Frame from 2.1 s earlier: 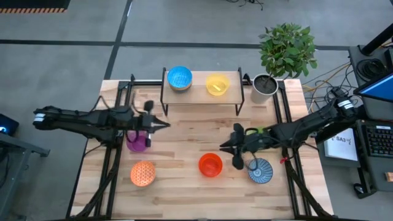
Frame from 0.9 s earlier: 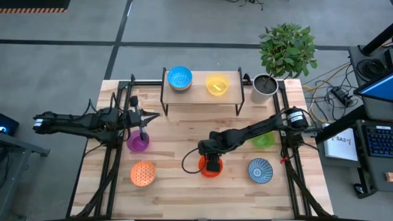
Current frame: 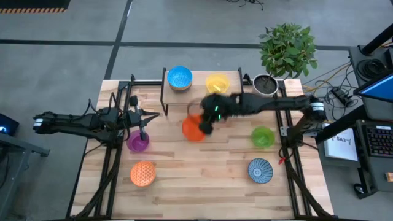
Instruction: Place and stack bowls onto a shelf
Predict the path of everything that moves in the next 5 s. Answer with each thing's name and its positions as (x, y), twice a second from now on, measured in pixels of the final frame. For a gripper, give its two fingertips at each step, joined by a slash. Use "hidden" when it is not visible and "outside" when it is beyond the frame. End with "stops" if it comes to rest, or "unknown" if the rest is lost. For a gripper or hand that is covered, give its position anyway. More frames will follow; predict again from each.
red-orange plastic bowl: (194, 128) (215, 77) (215, 79) (215, 81) stops
robot's left gripper: (160, 113)/(160, 113) (160, 113)/(160, 113) (160, 113)/(160, 113) (160, 113)/(160, 113) (160, 113)/(160, 113) (160, 113)/(160, 113) (160, 113)/(160, 113) (160, 113)/(160, 113) (164, 118)/(164, 118) (165, 141)/(165, 141) (150, 154)/(150, 154)
robot's right gripper: (199, 116)/(199, 116) (225, 71)/(225, 71) (225, 73)/(225, 73) (224, 74)/(224, 74) (223, 73)/(226, 72) (221, 73)/(221, 73) (224, 76)/(224, 76) (220, 91)/(220, 91) (220, 129)/(220, 129) (222, 140)/(222, 140) (222, 141)/(222, 141)

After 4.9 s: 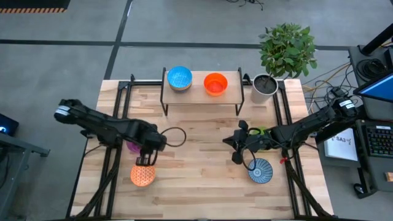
orange patterned bowl: (142, 174) (143, 174) (143, 175) (144, 175) (158, 148) (176, 113) (173, 85) (174, 73) (176, 72) stops
robot's left gripper: (152, 150)/(152, 150) (149, 155)/(149, 158) (152, 162)/(149, 168) (153, 164)/(152, 167) (158, 165)/(158, 165) (172, 100)/(172, 100) (166, 71)/(166, 71) (169, 64)/(169, 64) (168, 65)/(168, 65) (169, 65)/(170, 66) (170, 66)/(171, 67)

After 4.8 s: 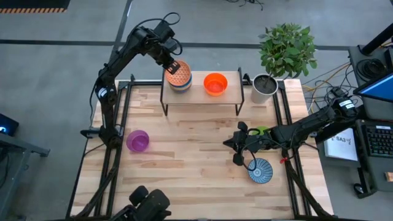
green plastic bowl: (263, 137) (263, 137) (263, 137) (263, 137) (263, 137) (263, 137) (262, 137) (262, 138) (252, 138) (243, 138) (237, 138)
robot's left gripper: (170, 66)/(171, 67) (169, 65)/(172, 67) (179, 65)/(180, 68) (183, 83)/(183, 85) (174, 111)/(174, 113) (169, 103)/(170, 105) (171, 103)/(172, 105) (171, 103)/(172, 105) (174, 105)/(174, 106) (165, 98)/(166, 100) (162, 102)/(163, 104)
robot's right gripper: (223, 143)/(223, 143) (223, 143)/(223, 143) (223, 143)/(223, 143) (223, 143)/(223, 143) (225, 143)/(225, 143) (253, 135)/(253, 135) (250, 138)/(254, 136) (247, 138)/(250, 137) (248, 138)/(248, 138) (232, 134)/(232, 134) (226, 141)/(226, 140)

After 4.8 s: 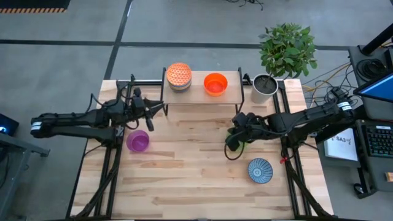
green plastic bowl: (237, 139) (236, 137) (235, 135) (228, 128) (211, 112) (215, 89) (218, 79) (217, 80) (216, 81) stops
robot's left gripper: (164, 102)/(164, 103) (155, 99)/(156, 101) (150, 99)/(151, 101) stops
robot's right gripper: (228, 130)/(228, 130) (229, 151)/(231, 147) (231, 146)/(232, 143) (226, 144)/(226, 144) (207, 129)/(207, 129) (214, 95)/(214, 95) (218, 87)/(218, 87) (215, 88)/(215, 86) (206, 85)/(207, 83) (204, 83)/(204, 83) (202, 86)/(202, 86)

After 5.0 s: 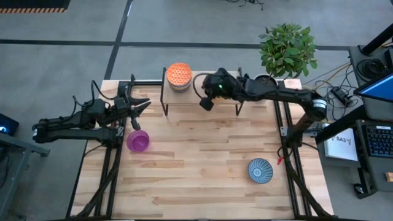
blue striped bowl with pink outside: (260, 171) (260, 171) (260, 171) (260, 171) (260, 171) (258, 170) (253, 168) (241, 166) (214, 167) (204, 167) (202, 170)
robot's left gripper: (150, 100)/(151, 101) (152, 101)/(153, 102) (159, 106)/(159, 108) (161, 106)/(162, 108) (163, 106)/(163, 107) (163, 106)/(164, 108) (163, 106)/(164, 108) (165, 107)/(166, 109) (176, 127)/(175, 130) (183, 145)/(179, 153) (195, 156)/(189, 165)
robot's right gripper: (202, 86)/(202, 86) (209, 119)/(209, 119) (223, 148)/(223, 148) (242, 165)/(242, 165) (247, 169)/(248, 169) (244, 175)/(249, 171) (246, 176)/(248, 174) (236, 178)/(236, 178) (215, 180)/(215, 180) (210, 180)/(210, 179) (212, 181)/(212, 180)

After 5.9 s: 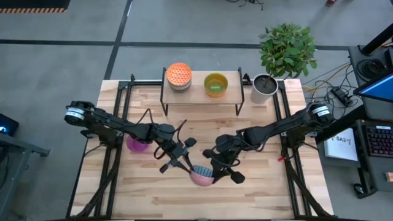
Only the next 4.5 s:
blue striped bowl with pink outside: (202, 176) (207, 164) (212, 153) (217, 142) (217, 142) (215, 142) (213, 143) stops
robot's left gripper: (193, 172)/(191, 174) (195, 166)/(194, 168) (201, 147)/(198, 152) (203, 142)/(201, 147) (204, 144)/(202, 150) (205, 146)/(203, 151) (208, 145)/(206, 151) (209, 147)/(206, 154) (210, 151)/(207, 157) (208, 153)/(208, 154)
robot's right gripper: (211, 181)/(211, 181) (209, 180)/(209, 180) (210, 162)/(210, 162) (214, 154)/(214, 154) (214, 155)/(214, 154) (214, 155)/(214, 151) (220, 160)/(220, 157) (224, 161)/(224, 157) (227, 159)/(227, 155) (227, 160)/(226, 156)

